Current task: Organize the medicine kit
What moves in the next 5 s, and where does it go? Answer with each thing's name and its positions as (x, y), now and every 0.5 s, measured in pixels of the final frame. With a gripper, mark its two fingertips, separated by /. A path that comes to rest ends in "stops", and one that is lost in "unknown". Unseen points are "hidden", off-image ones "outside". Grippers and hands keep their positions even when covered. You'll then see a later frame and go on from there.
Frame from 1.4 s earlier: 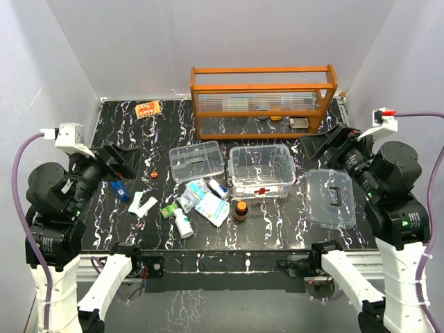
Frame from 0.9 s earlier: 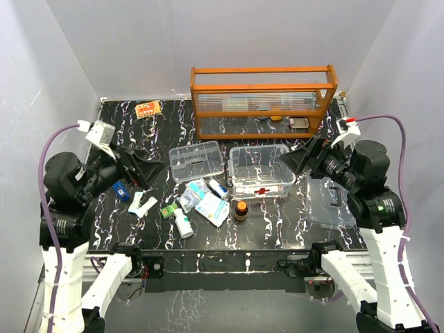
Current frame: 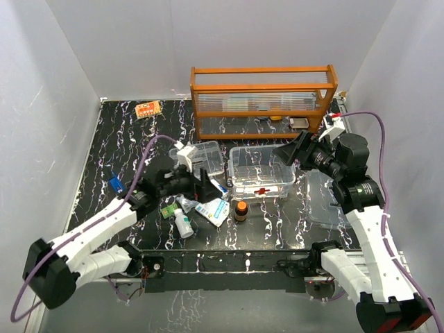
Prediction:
brown bottle with orange cap: (241, 212) (241, 212) (241, 212) (241, 212) (238, 197) (234, 174) (236, 167) (237, 168) (241, 168) (252, 161) (249, 166)
robot's left gripper: (208, 187)/(223, 193) (226, 204)/(243, 213) (232, 205)/(249, 212) (238, 204)/(248, 208) (241, 207)/(250, 212) (231, 168)/(240, 169) (234, 161)/(240, 159) (236, 163)/(242, 160) (227, 166)/(242, 160) (179, 150)/(204, 150) (168, 149)/(194, 152)
robot's right gripper: (274, 148)/(291, 151) (280, 146)/(297, 152) (280, 149)/(298, 155) (280, 149)/(297, 155) (270, 157)/(286, 156) (260, 168)/(268, 154) (243, 173)/(249, 158) (234, 172)/(239, 162) (234, 169)/(239, 164) (249, 166)/(257, 168) (243, 167)/(252, 170)

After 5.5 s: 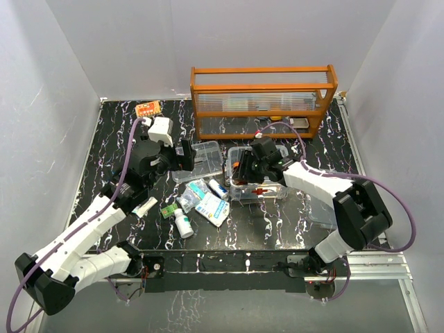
brown bottle with orange cap: (239, 175) (237, 180) (237, 182) stops
white bottle with green label: (183, 223) (183, 223) (183, 223) (183, 223) (183, 223) (183, 223) (183, 223) (182, 223) hidden (205, 156) (211, 154)
robot's left gripper: (169, 146)/(195, 150) (170, 147)/(197, 151) (172, 148)/(198, 152) (170, 173)/(195, 170) (164, 213)/(185, 205) (171, 225)/(187, 216) (175, 223)/(186, 218) (176, 223)/(186, 218) (183, 194)/(193, 191) (207, 155)/(216, 156) (216, 149)/(222, 153)
robot's right gripper: (234, 177)/(243, 179) (233, 180)/(245, 183) (236, 182)/(242, 184) (235, 171)/(246, 173) (242, 158)/(254, 161) (246, 157)/(259, 161) (247, 159)/(261, 162) (248, 159)/(262, 162) (238, 162)/(254, 163) (224, 168)/(234, 161) (217, 171)/(222, 160)

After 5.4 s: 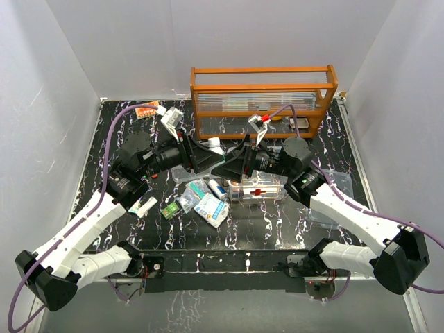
white bottle with green label: (216, 152) (228, 153) (241, 153) (253, 154) hidden hidden (247, 183) (247, 184) stops
robot's left gripper: (217, 151)/(223, 155) (215, 149)/(224, 154) (174, 139)/(199, 139) (149, 160)/(177, 160) (152, 159)/(180, 159) (155, 160)/(182, 161) stops
robot's right gripper: (212, 169)/(216, 161) (212, 164)/(214, 160) (224, 159)/(231, 157) (248, 163)/(259, 164) (248, 174)/(258, 174) (244, 180)/(254, 180) (241, 183)/(255, 182) (244, 181)/(256, 181) (246, 178)/(254, 178) (245, 181)/(250, 181) (242, 183)/(251, 184)

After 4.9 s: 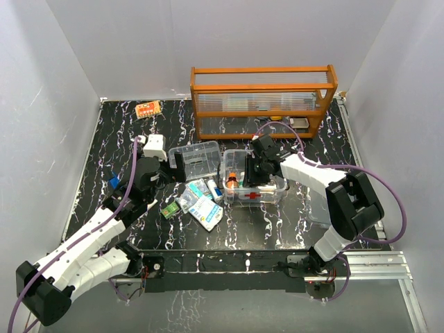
white and blue gauze packet: (206, 212) (206, 212) (206, 212) (206, 212) (206, 212) (206, 212) (206, 212) (205, 203) (202, 169) (214, 163) (225, 159)
robot's left gripper: (157, 161)/(184, 162) (159, 162)/(185, 163) (161, 163)/(187, 164) (168, 184)/(189, 181) (184, 215)/(196, 208) (190, 216)/(198, 209) (193, 214)/(196, 210) (193, 204)/(194, 203) (189, 163)/(190, 163) (208, 151)/(209, 151) (211, 151)/(212, 151)
robot's right gripper: (243, 185)/(250, 185) (242, 184)/(251, 184) (241, 186)/(249, 186) (239, 173)/(252, 174) (244, 161)/(257, 163) (246, 163)/(259, 164) (247, 163)/(260, 165) (245, 159)/(262, 161) (229, 160)/(244, 155) (228, 161)/(234, 152) (233, 162)/(235, 158)

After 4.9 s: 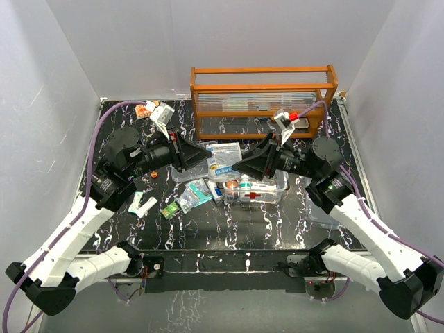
white and blue gauze packet: (224, 161) (227, 156) (252, 157) (264, 164) (267, 172) (266, 181) (266, 188) (265, 189) stops
robot's left gripper: (211, 151)/(212, 152) (206, 146)/(214, 151) (167, 147)/(190, 147) (159, 157)/(183, 158) (158, 158)/(182, 159) (157, 158)/(181, 159) (157, 158)/(181, 159) (157, 158)/(181, 159) (157, 159)/(182, 160) (161, 161)/(185, 162) (165, 165)/(188, 165)
robot's right gripper: (232, 164)/(234, 158) (236, 155)/(236, 154) (256, 151)/(258, 151) (267, 163)/(269, 163) (268, 171)/(270, 170) (268, 174)/(270, 173) (272, 178)/(274, 177) (258, 177)/(267, 176) (259, 179)/(268, 179) (257, 183)/(266, 183) (256, 188)/(264, 188)

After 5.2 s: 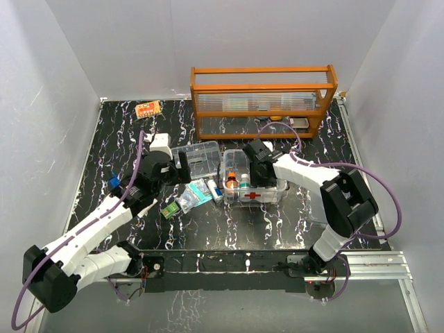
clear bag with teal header: (190, 199) (190, 199) (190, 199) (189, 200) (190, 199) (189, 191) (193, 169) (203, 152) (207, 151) (221, 153) (228, 154)
robot's left gripper: (166, 169)/(189, 168) (176, 191)/(188, 191) (180, 189)/(188, 191) (180, 193)/(187, 195) (184, 194)/(185, 194) (183, 189)/(184, 189) (183, 168)/(184, 168) (193, 151)/(194, 151) (197, 150)/(198, 150) (189, 150)/(201, 148) (171, 159)/(189, 158)
robot's right gripper: (256, 187)/(265, 186) (252, 162)/(264, 163) (253, 161)/(265, 161) (253, 160)/(265, 161) (254, 160)/(266, 161) (253, 159)/(265, 160) (235, 162)/(251, 162) (211, 160)/(223, 158) (207, 156)/(212, 155) (211, 154)/(214, 154) (246, 158)/(250, 158)

